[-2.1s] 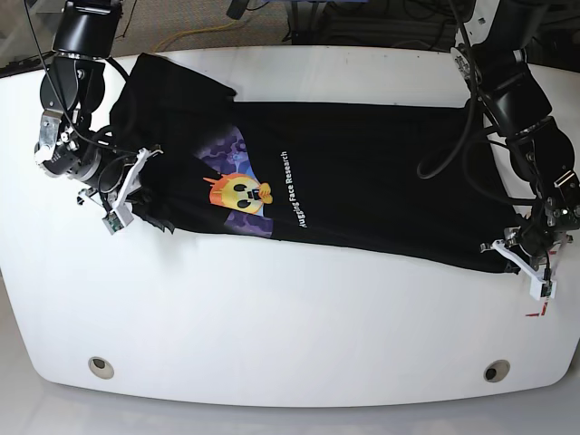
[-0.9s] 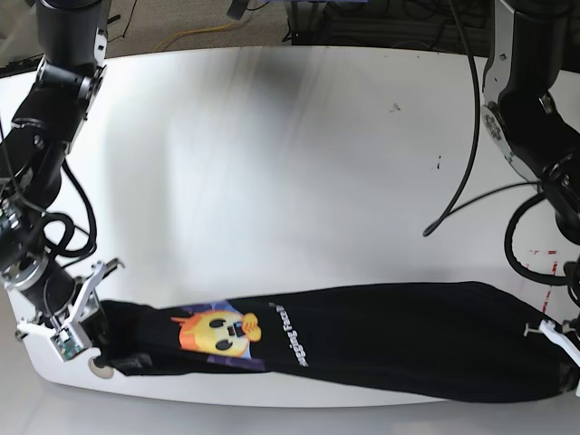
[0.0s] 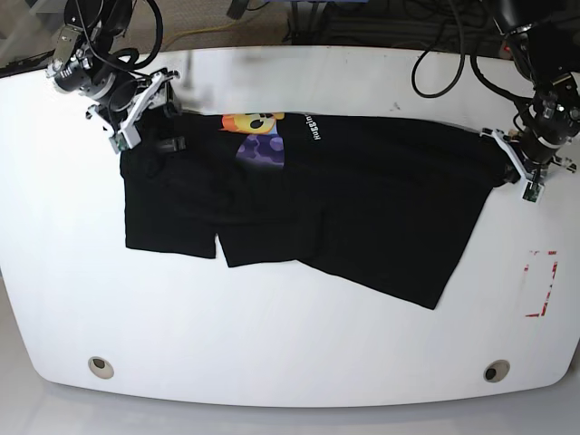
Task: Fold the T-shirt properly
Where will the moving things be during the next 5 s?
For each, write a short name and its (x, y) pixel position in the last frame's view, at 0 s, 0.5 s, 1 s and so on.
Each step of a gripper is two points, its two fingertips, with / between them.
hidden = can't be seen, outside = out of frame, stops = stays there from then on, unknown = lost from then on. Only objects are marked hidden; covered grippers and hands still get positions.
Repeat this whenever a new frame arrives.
black printed T-shirt: (313, 192) (313, 192) (313, 192) (313, 192) (311, 192) (306, 190) (301, 181) (291, 180) (280, 220) (297, 308) (364, 364)
robot's left gripper: (510, 187)/(509, 187) (510, 180)/(509, 180) (510, 180)/(509, 180) (510, 181)/(509, 181) (510, 181)/(509, 181) (511, 188)/(510, 187) (513, 204)/(512, 204) (480, 204)/(479, 203) (484, 292)/(483, 291) (554, 400)/(552, 400) outside
robot's right gripper: (175, 116)/(150, 125) (173, 141)/(146, 151) (170, 207)/(143, 214) (188, 207)/(165, 213) (186, 212)/(185, 213) (173, 203)/(171, 204) (159, 135)/(157, 136) (149, 141)/(147, 141) (126, 234)/(124, 234) (113, 363)/(111, 364) outside

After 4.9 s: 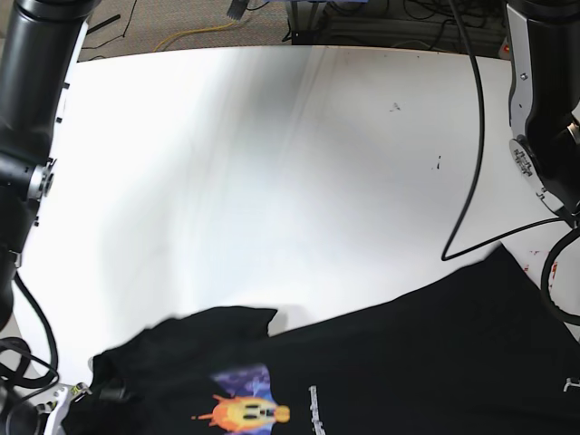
black printed T-shirt: (358, 372) (390, 333) (288, 238) (286, 218) (309, 247) (326, 330) (331, 351) (302, 269) (295, 211) (297, 196) (300, 190)
robot's left gripper: outside (572, 411)/(570, 410) (534, 283)/(532, 282) (510, 216)/(509, 215) (512, 317)/(511, 317) outside/(578, 427) outside (553, 302)/(551, 301) (503, 182)/(502, 182) (500, 157)/(498, 156) (499, 149)/(498, 148)
robot's right gripper: outside (72, 340)/(70, 341) (112, 191)/(110, 192) (120, 160)/(118, 160) (96, 261)/(94, 262) (73, 376)/(72, 376) (55, 379)/(53, 380) (91, 245)/(89, 246) (116, 171)/(114, 171) (124, 142)/(122, 143) (124, 120)/(119, 122)

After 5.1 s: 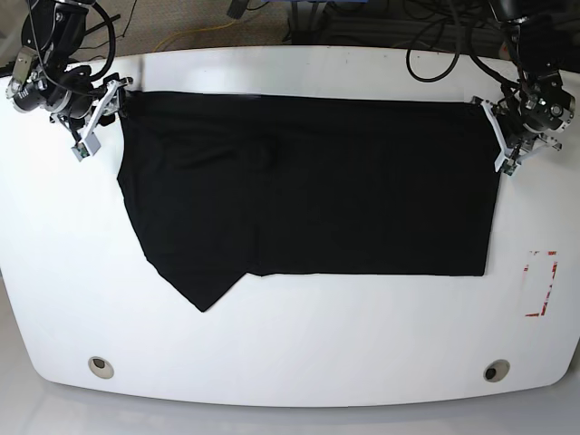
robot's left gripper: (498, 146)/(495, 145) (515, 171)/(486, 152) (505, 170)/(475, 153) (500, 156)/(471, 141) (483, 161)/(459, 146) (480, 161)/(457, 147) (510, 172)/(480, 160) (530, 183)/(496, 172) (514, 170)/(481, 161) (497, 159)/(490, 158) (506, 135)/(495, 131)
robot's right gripper: (130, 115)/(113, 121) (138, 132)/(107, 147) (183, 152)/(155, 162) (201, 156)/(189, 160) (181, 177)/(180, 177) (182, 198)/(176, 199) (153, 192)/(123, 203) (131, 125)/(101, 135) (140, 114)/(109, 120) (137, 120)/(136, 121) (127, 106)/(125, 106)

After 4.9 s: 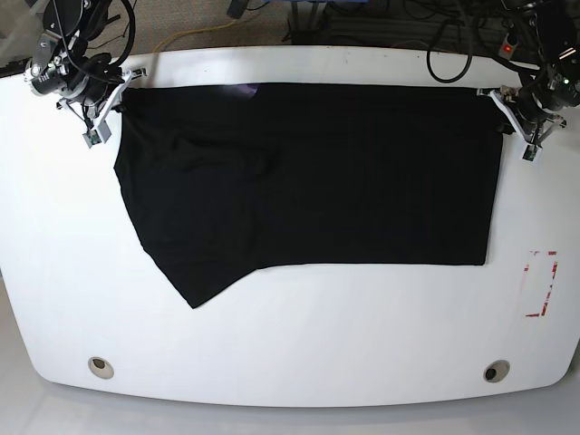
black printed T-shirt: (302, 179) (299, 177) (297, 175) (296, 175) (296, 175) (298, 176) (297, 185) (295, 189) stops
robot's left gripper: (503, 136)/(496, 133) (534, 159)/(498, 146) (529, 149)/(494, 131) (508, 127)/(493, 118) (503, 123)/(501, 122) (505, 134)/(503, 133) (517, 179)/(515, 178) (506, 183)/(504, 182) (518, 196)/(491, 183) (496, 190)/(468, 169) (487, 167)/(460, 150)
robot's right gripper: (127, 106)/(126, 107) (126, 105)/(123, 106) (126, 105)/(124, 105) (127, 105)/(125, 105) (127, 104)/(124, 105) (127, 105)/(124, 105) (128, 105)/(126, 106) (132, 109)/(129, 109) (130, 112)/(127, 113) (130, 116)/(127, 117) (143, 133)/(114, 139)

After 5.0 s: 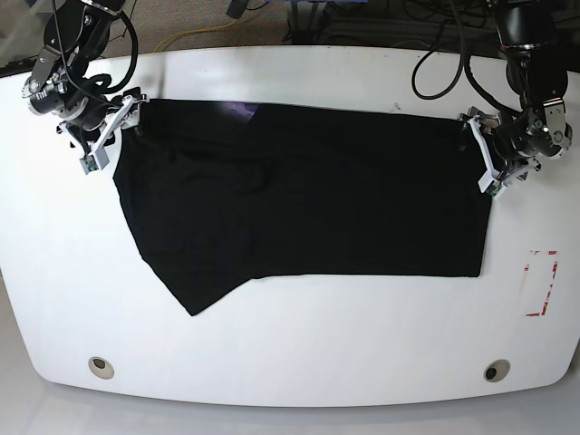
black printed T-shirt: (296, 193) (298, 190) (300, 187) (300, 187) (300, 187) (300, 187) (302, 185) (304, 182) (306, 180) stops
robot's left gripper: (487, 167)/(460, 150) (485, 141)/(457, 124) (484, 134)/(456, 116) (484, 134)/(456, 116) (484, 134)/(456, 116) (484, 134)/(457, 116) (483, 130)/(456, 113) (481, 116)/(454, 98) (490, 118)/(462, 99) (500, 120)/(473, 104) (487, 117)/(479, 113)
robot's right gripper: (143, 133)/(114, 139) (184, 165)/(153, 176) (187, 173)/(165, 179) (180, 173)/(178, 173) (174, 198)/(172, 198) (183, 215)/(175, 216) (182, 243)/(171, 246) (186, 255)/(157, 266) (131, 200)/(97, 208) (131, 123)/(98, 128) (137, 120)/(123, 121)

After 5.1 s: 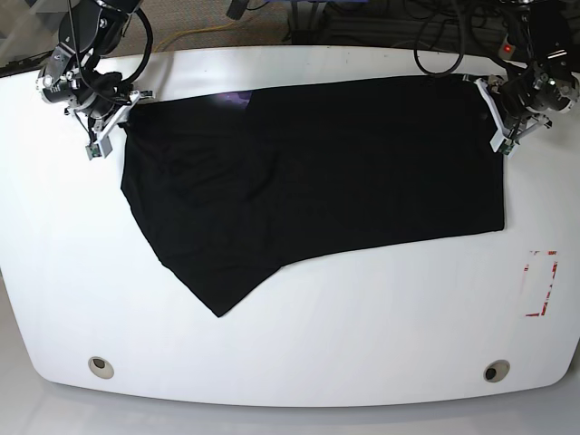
black printed T-shirt: (307, 176) (302, 160) (301, 150) (301, 150) (301, 150) (301, 150) (302, 149) (305, 152) (308, 156) (310, 157) (310, 149)
robot's left gripper: (486, 115)/(478, 111) (486, 99)/(479, 95) (491, 106)/(479, 99) (512, 175)/(484, 160) (538, 232)/(510, 222) (522, 227)/(496, 219) (517, 221)/(484, 211) (511, 217)/(478, 210) (488, 221)/(486, 220) (494, 231)/(492, 231) (495, 210)/(493, 209)
robot's right gripper: (134, 121)/(127, 121) (134, 93)/(131, 94) (143, 100)/(106, 109) (146, 190)/(112, 198) (171, 249)/(141, 255) (190, 258)/(161, 261) (210, 259)/(200, 261) (209, 259)/(203, 260) (204, 254)/(203, 254) (177, 259)/(176, 260) (152, 218)/(151, 219)

